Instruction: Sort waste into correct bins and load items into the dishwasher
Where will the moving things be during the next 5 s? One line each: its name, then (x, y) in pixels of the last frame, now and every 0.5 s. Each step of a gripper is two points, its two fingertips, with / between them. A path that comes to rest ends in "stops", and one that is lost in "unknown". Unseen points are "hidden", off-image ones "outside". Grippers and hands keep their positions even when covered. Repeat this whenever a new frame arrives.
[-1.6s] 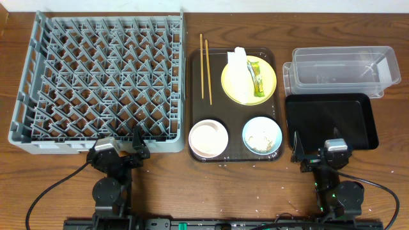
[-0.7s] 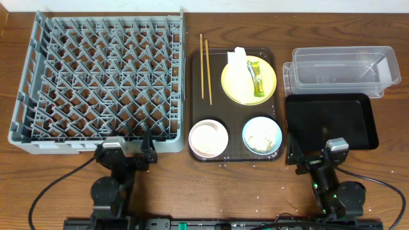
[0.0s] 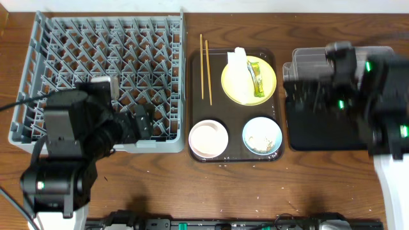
white paper napkin: (238, 75) (238, 75) (238, 75) (293, 63) (322, 63) (319, 73) (323, 71) (324, 71) (323, 71) hidden hidden
green snack wrapper: (257, 79) hidden hidden (258, 80) (258, 80) (258, 80) (258, 80) (267, 73) (301, 68) hidden hidden
robot's left gripper: (116, 104)/(151, 103) (140, 104)/(171, 108) (143, 109)/(173, 115) (143, 109)/(173, 116) (143, 109)/(173, 116) (143, 109)/(173, 116) (143, 109)/(174, 116) (143, 109)/(174, 116) (143, 112)/(174, 118) (143, 113)/(174, 120) (138, 112)/(170, 118)
robot's right gripper: (285, 82)/(318, 78) (240, 78)/(259, 75) (239, 87)/(246, 87) (278, 66)/(278, 66) (329, 71)/(330, 73) (295, 53)/(310, 61) (252, 71)/(271, 71) (259, 85)/(259, 85) (327, 59)/(327, 59) (318, 65)/(326, 75) (240, 113)/(253, 111)

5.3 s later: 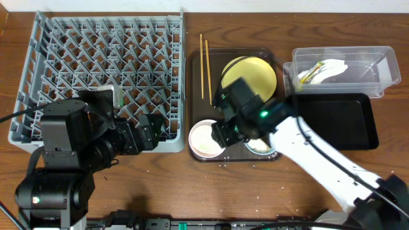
white cup: (207, 137) (208, 139) (219, 124) (238, 97) (222, 118) (218, 115) (212, 109) (172, 110) (111, 119) (104, 125) (109, 127)
robot's left gripper: (126, 113)/(160, 113) (124, 118)/(158, 115) (124, 118)/(158, 115) (169, 100)/(189, 104) (208, 112)/(213, 120) (210, 115)/(215, 122) (210, 115)/(215, 120) (158, 116)/(173, 112) (92, 134)/(112, 122) (94, 131)/(115, 117) (105, 130)/(127, 115)
robot's right gripper: (213, 136)/(227, 130) (219, 135)/(224, 133) (230, 122)/(230, 122) (246, 91)/(246, 91) (222, 107)/(222, 107) (220, 104)/(220, 104) (219, 102)/(219, 102) (250, 80)/(257, 79) (263, 104)/(283, 107) (265, 105)/(285, 108) (266, 107)/(285, 110)

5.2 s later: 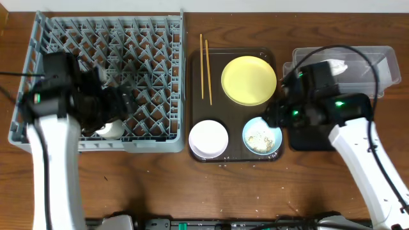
light blue bowl: (262, 135) (262, 135) (262, 135) (262, 134) (263, 133) (291, 124) (309, 114) (314, 111) (318, 112) stops
rice and food scraps: (261, 141) (261, 141) (261, 141) hidden hidden (313, 130) (316, 131) (322, 133) stops
robot's left gripper: (111, 110)/(137, 100) (119, 113)/(151, 113) (121, 114)/(152, 114) stops
robot's right gripper: (262, 117)/(279, 118) (244, 131)/(254, 130) (247, 138)/(254, 137) (236, 136)/(245, 133) (245, 136)/(245, 136) (272, 115)/(272, 115) (308, 105)/(308, 105) (316, 103)/(316, 103) (317, 103)/(317, 103) (317, 106)/(317, 106) (318, 101)/(318, 101)

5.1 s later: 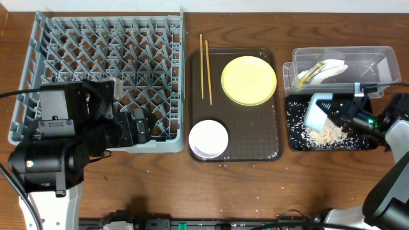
light blue bowl: (318, 112) (317, 108) (317, 112) (318, 117) (316, 116) (314, 114) (312, 112) (313, 115) (311, 116) (300, 110) hidden
robot's right gripper: (318, 102)/(318, 102) (319, 98)/(319, 98) (319, 97)/(319, 97) (317, 102)/(317, 102) (315, 104)/(315, 104) (313, 105)/(313, 105) (310, 104)/(310, 104) (310, 105)/(310, 105) (309, 105)/(309, 105) (283, 109)/(283, 109) (238, 138)/(238, 138)

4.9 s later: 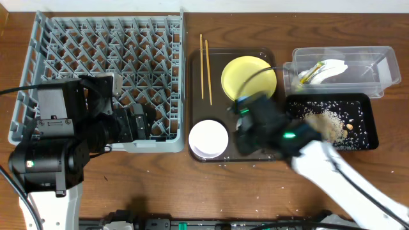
wooden chopstick: (202, 66) (202, 66) (202, 66) (202, 66) (202, 66) (204, 66) (201, 55) (188, 56) (171, 69) (173, 80) (173, 82)
wooden chopstick: (208, 72) (208, 72) (208, 72) (208, 72) (208, 72) (213, 74) (217, 76) stops
robot's left gripper: (122, 109)/(153, 108) (135, 103)/(166, 107) (193, 84)/(216, 92) (203, 75)/(218, 79) (197, 73)/(208, 75) (200, 80)/(204, 80) (201, 73)/(202, 73) (160, 75)/(161, 75) (167, 82)/(170, 82) (170, 93)/(171, 93) (187, 67)/(199, 69)
robot's right gripper: (238, 135)/(238, 135) (240, 142)/(255, 137) (262, 104)/(284, 105) (263, 112)/(283, 113) (265, 113)/(282, 114) (266, 113)/(280, 114) (267, 114)/(280, 114) (268, 115)/(280, 116) stops

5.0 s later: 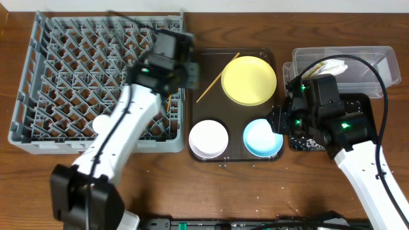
wooden chopstick: (218, 77) (218, 78) (219, 78) (215, 73) (199, 56) (173, 74) (170, 84) (169, 89) stops
robot's left gripper: (187, 67)/(199, 69) (204, 75)/(217, 81) (209, 83)/(213, 85) (209, 84)/(210, 85) (190, 65)/(191, 66) (170, 81)/(171, 81) (169, 82)/(173, 82) (194, 78)/(208, 81) (233, 106)/(249, 114) (245, 123)/(254, 128) (251, 129)/(252, 130)
robot's right gripper: (268, 117)/(282, 118) (268, 118)/(282, 119) (269, 118)/(282, 119) (269, 118)/(281, 119) (270, 120)/(281, 121) (270, 120)/(281, 121) (270, 120)/(281, 121) (270, 124)/(286, 126) (319, 107)/(337, 124) (315, 113)/(335, 132) (315, 113)/(335, 132)

